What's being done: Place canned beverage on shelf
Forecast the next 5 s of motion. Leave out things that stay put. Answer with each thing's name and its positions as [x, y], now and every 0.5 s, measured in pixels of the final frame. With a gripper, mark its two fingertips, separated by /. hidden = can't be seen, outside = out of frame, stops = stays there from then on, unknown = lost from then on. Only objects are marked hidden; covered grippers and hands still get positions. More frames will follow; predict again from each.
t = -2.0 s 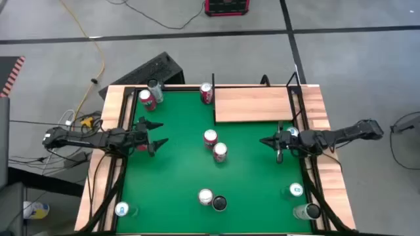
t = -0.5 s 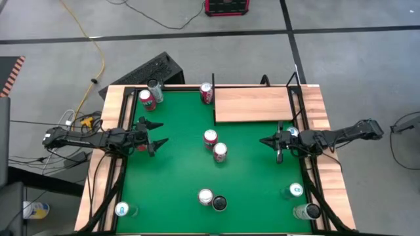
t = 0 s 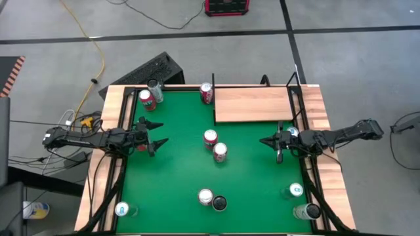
robot's left gripper: [164, 125]/[169, 139] [164, 124]/[169, 136] [162, 119]/[164, 132] [181, 115]/[183, 134] [209, 120]/[206, 138] [220, 127]/[214, 143] [218, 130]/[213, 144] [216, 129]/[211, 144] [215, 130]/[211, 145] [215, 132]/[212, 143] [215, 125]/[212, 137]
robot's right gripper: [260, 141]/[260, 140] [260, 141]/[260, 140] [263, 134]/[263, 133] [254, 134]/[254, 132] [252, 146]/[251, 136] [255, 153]/[253, 140] stops

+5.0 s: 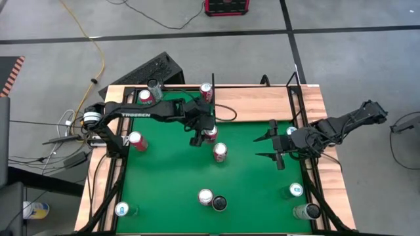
red soda can with white lettering: [211, 134] [224, 117] [234, 99] [234, 97] [233, 99] [232, 102] stops
robot's left gripper: [215, 125]/[212, 137] [225, 104]/[224, 118] [239, 81]/[239, 94] [236, 87]/[236, 98] [236, 91]/[236, 101] [235, 93]/[234, 105] [234, 89]/[233, 102] [214, 73]/[215, 88] [174, 83]/[177, 98] [165, 95]/[168, 107] [162, 97]/[165, 109]
robot's right gripper: [255, 154]/[254, 141] [258, 153]/[256, 140] [258, 149]/[257, 136] [258, 147]/[257, 134] [258, 147]/[257, 134] [258, 147]/[257, 134] [258, 147]/[257, 134] [252, 131]/[253, 120] [242, 121]/[242, 117] [236, 117]/[236, 117] [234, 110]/[234, 110]

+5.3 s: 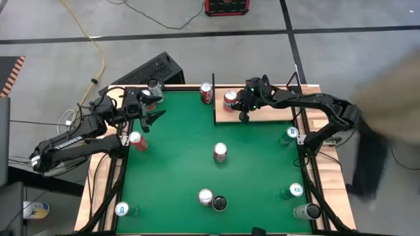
red soda can with white lettering: [230, 102] [228, 98] [226, 94] [226, 92] [224, 90] stops
robot's left gripper: [162, 97]/[165, 109] [162, 98]/[165, 110] [162, 98]/[165, 110] [162, 98]/[165, 109] [162, 98]/[165, 109] [162, 98]/[165, 109] [162, 98]/[165, 109] [162, 98]/[165, 110] [162, 99]/[166, 111] [172, 114]/[172, 127] [178, 122]/[177, 135]
robot's right gripper: [232, 108]/[232, 108] [229, 105]/[229, 104] [230, 101]/[230, 101] [230, 98]/[230, 98] [229, 94]/[229, 94] [229, 97]/[229, 97] [225, 94]/[225, 94] [226, 91]/[226, 91] [231, 101]/[231, 101] [235, 136]/[235, 136] [222, 154]/[221, 151]

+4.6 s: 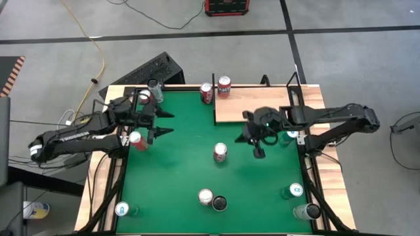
red cola can: [220, 153] [220, 153] [220, 153] [220, 153] [220, 153] [222, 151] [230, 139] [238, 122] [240, 115] [242, 108] [242, 107]
robot's right gripper: [235, 142]/[235, 142] [221, 155]/[219, 151] [221, 160]/[217, 147] [220, 156]/[217, 142] [220, 156]/[217, 142] [220, 154]/[218, 142] [228, 143]/[227, 131] [237, 117]/[238, 105] [240, 106]/[241, 96] [240, 106]/[241, 94] [239, 99]/[242, 87]

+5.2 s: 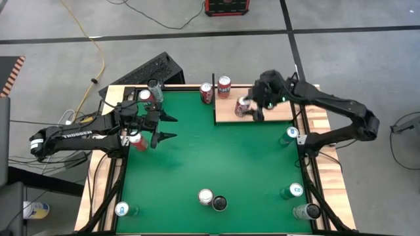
red cola can: [242, 107] [242, 107] [242, 106] [242, 101] [243, 95] [242, 92] [242, 91] stops
robot's left gripper: [178, 121]/[177, 134] [174, 115]/[174, 129] [170, 113]/[170, 127] stops
robot's right gripper: [242, 114]/[243, 101] [241, 122]/[243, 117] [241, 114]/[241, 114] [243, 105]/[243, 105] [245, 98]/[245, 98] [245, 94]/[245, 94] [244, 93]/[244, 93] [243, 93]/[243, 93] stops

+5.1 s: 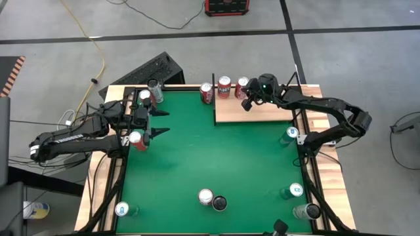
robot's right gripper: [242, 90]/[242, 90] [249, 105]/[250, 105] [277, 132]/[277, 132] [287, 131]/[289, 130] [288, 132]/[295, 125] [284, 131]/[292, 124] [263, 140]/[269, 135] [275, 169]/[281, 161] [290, 183]/[297, 174] [294, 188]/[302, 179] [295, 190]/[303, 180]

